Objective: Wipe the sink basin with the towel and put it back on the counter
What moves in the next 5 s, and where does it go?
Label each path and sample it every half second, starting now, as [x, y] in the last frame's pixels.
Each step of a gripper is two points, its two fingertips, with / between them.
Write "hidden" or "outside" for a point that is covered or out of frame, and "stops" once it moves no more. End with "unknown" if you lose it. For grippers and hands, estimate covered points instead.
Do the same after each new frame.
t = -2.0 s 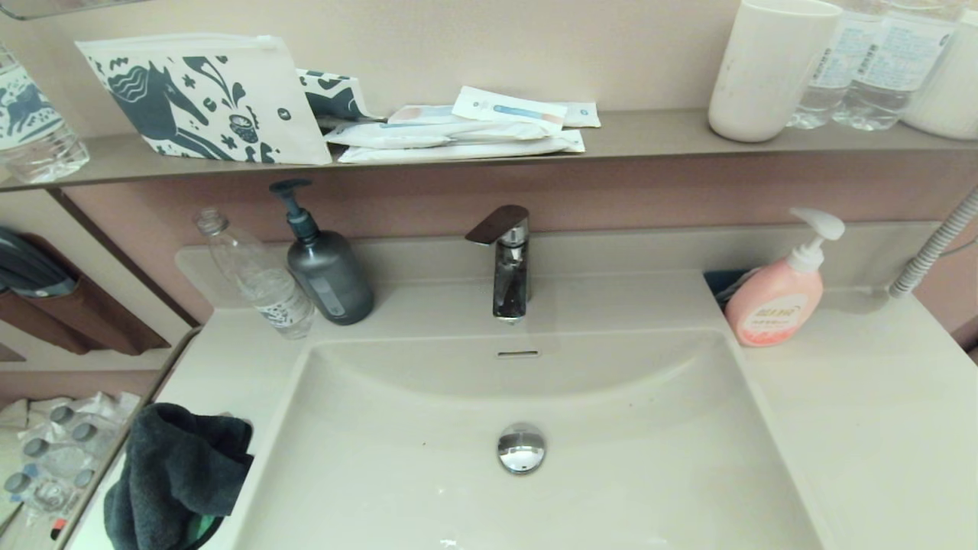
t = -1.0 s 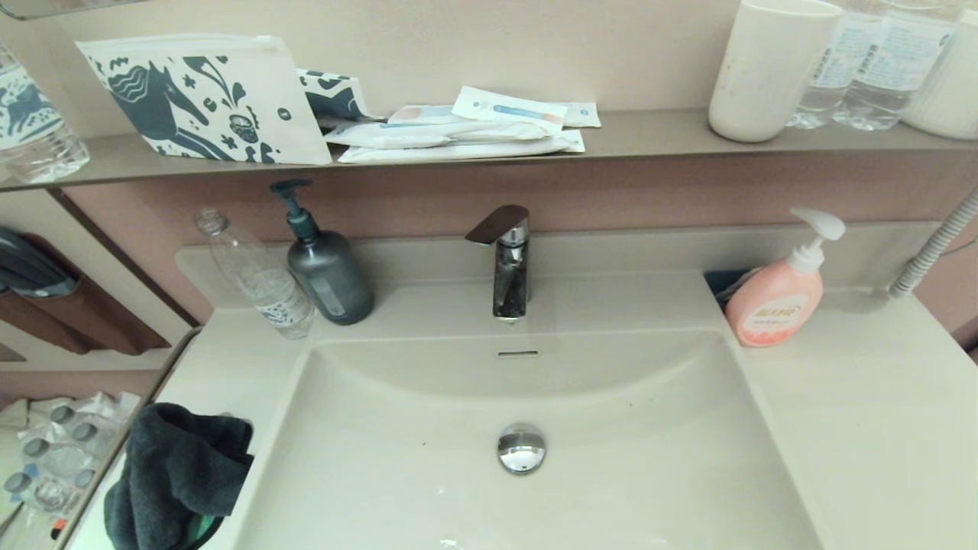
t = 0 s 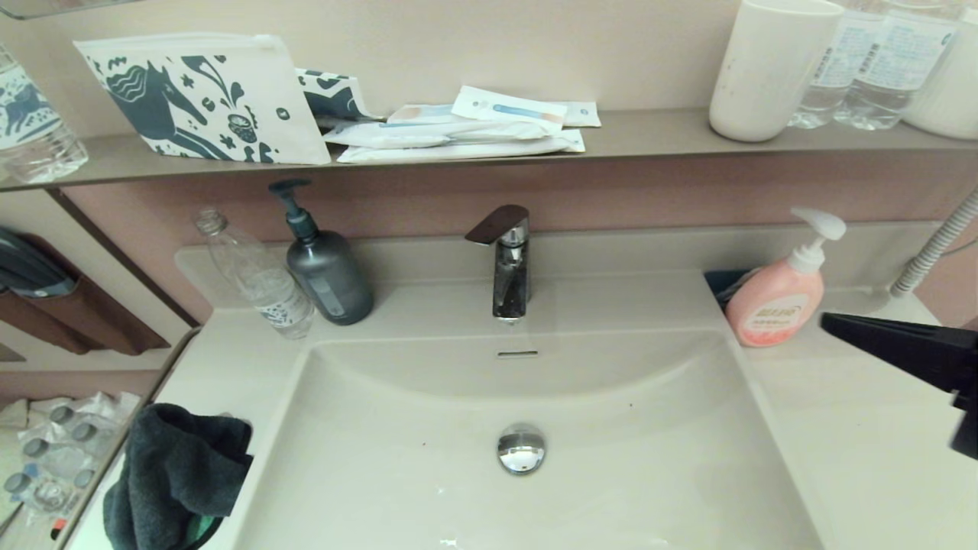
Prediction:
robot's right gripper: [818, 319]/[819, 318] [557, 278]/[559, 277] [476, 287]/[478, 286] [472, 259]/[473, 259] [478, 239]/[480, 239] [478, 219]/[479, 219] [468, 228]/[470, 227] [482, 204]/[483, 203] [498, 187]/[500, 187] [499, 225]/[501, 224] [498, 226]/[500, 226]

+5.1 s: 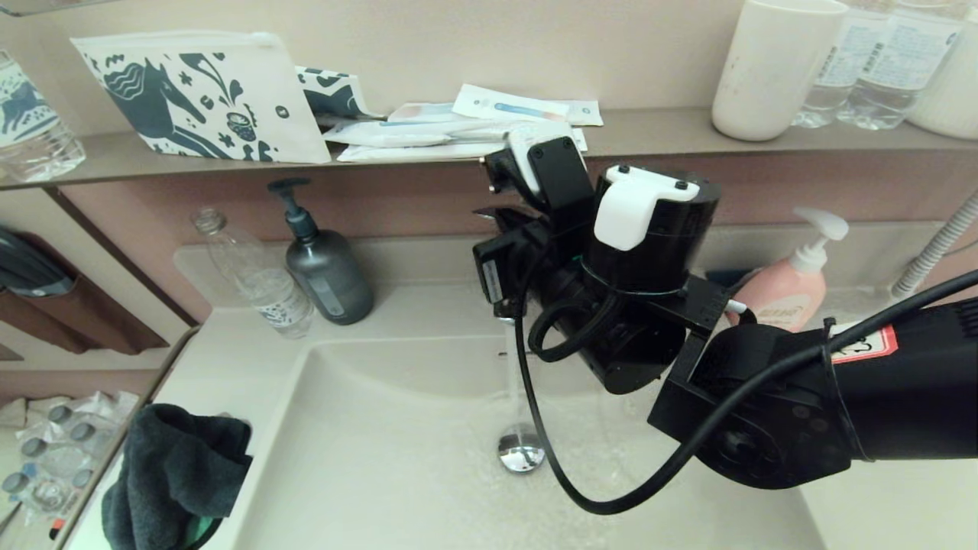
robot's right gripper: [494, 214]/[496, 214] [476, 189]/[477, 188] [481, 210]/[482, 210] [485, 223]/[487, 223] [517, 274]/[519, 273] [727, 294]/[729, 293] outside outside outside outside outside

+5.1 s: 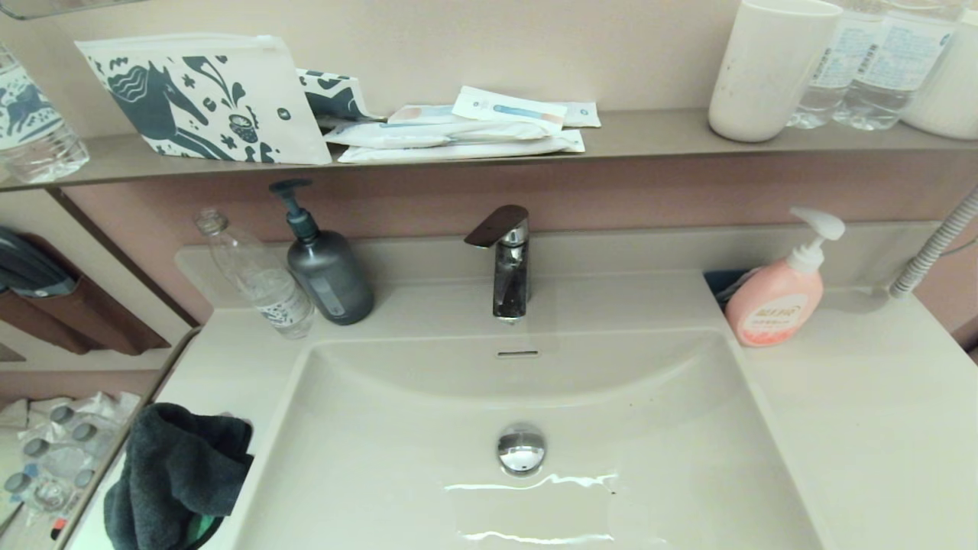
robot's left gripper: outside outside outside outside outside outside outside outside [134, 500]/[136, 500] [147, 501]/[184, 502] [90, 508]/[173, 514]

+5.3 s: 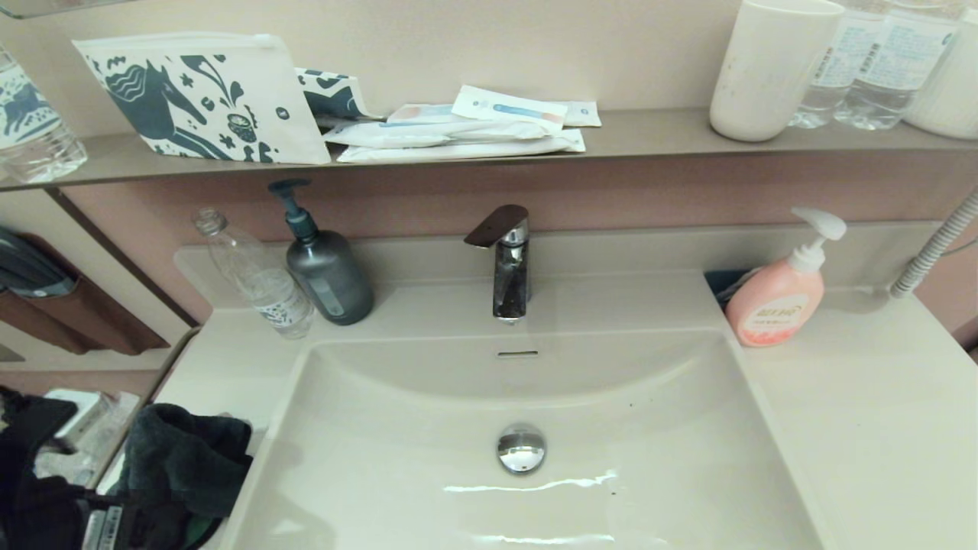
dark towel: [177, 480] [177, 480] [181, 478] [181, 478] [174, 475] [166, 472] [145, 480] [112, 501] [199, 502] [366, 512] [449, 541]
robot's left gripper: [88, 497]/[180, 507] [118, 469]/[204, 487] [140, 452]/[220, 473] [156, 446]/[232, 466] [183, 454]/[207, 461] [166, 448]/[169, 448] [87, 448]/[91, 449] [51, 487]/[55, 488] [165, 479]/[169, 479] [322, 480]/[326, 480] [409, 512]/[413, 511]

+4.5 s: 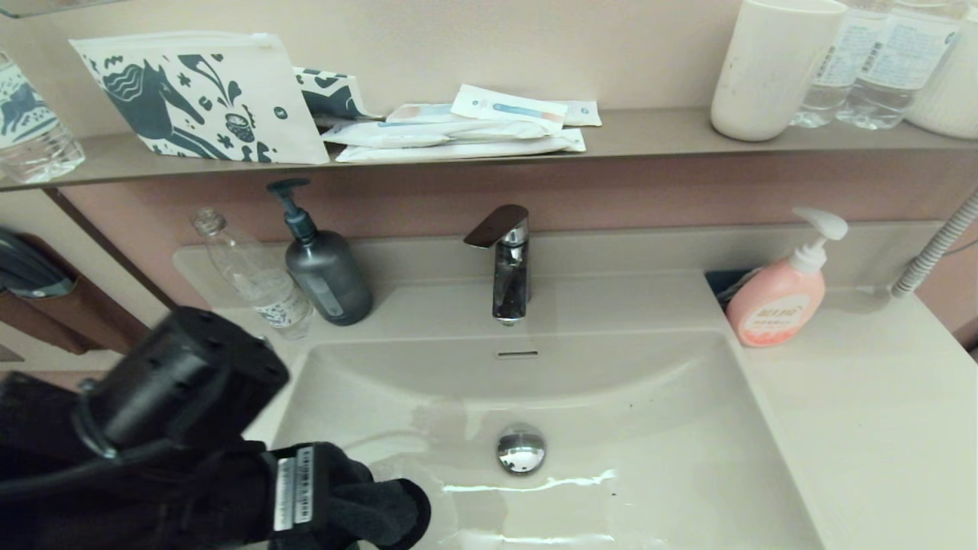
dark towel: [361, 510] [444, 539] [535, 542] [615, 537] hidden hidden hidden hidden hidden hidden hidden
robot's left gripper: [314, 480]/[318, 480] [403, 510]/[408, 509] [486, 516]/[490, 515] [580, 517]/[584, 516] [622, 516]/[626, 515] [622, 545]/[626, 544] [631, 546]/[634, 546] [625, 536]/[628, 536] [637, 506]/[640, 506] [602, 519]/[605, 519] [554, 543]/[557, 543]

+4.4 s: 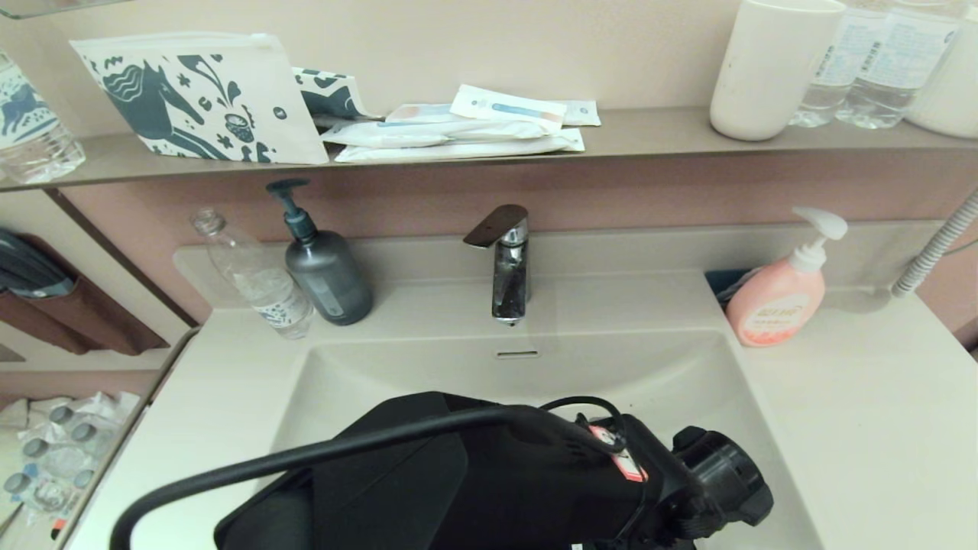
dark towel: hidden hidden hidden hidden [507, 546] [525, 545] [544, 544] [555, 546] [537, 546] [500, 542] [463, 510]
robot's left gripper: [609, 519]/[612, 519] [566, 538]/[569, 538] [513, 547]/[516, 547] [468, 538]/[471, 538] [471, 516]/[474, 516] [533, 497]/[536, 497] [571, 487]/[574, 487] [570, 497]/[573, 497] [526, 520]/[529, 520] [465, 515]/[468, 516] [425, 487]/[428, 488]

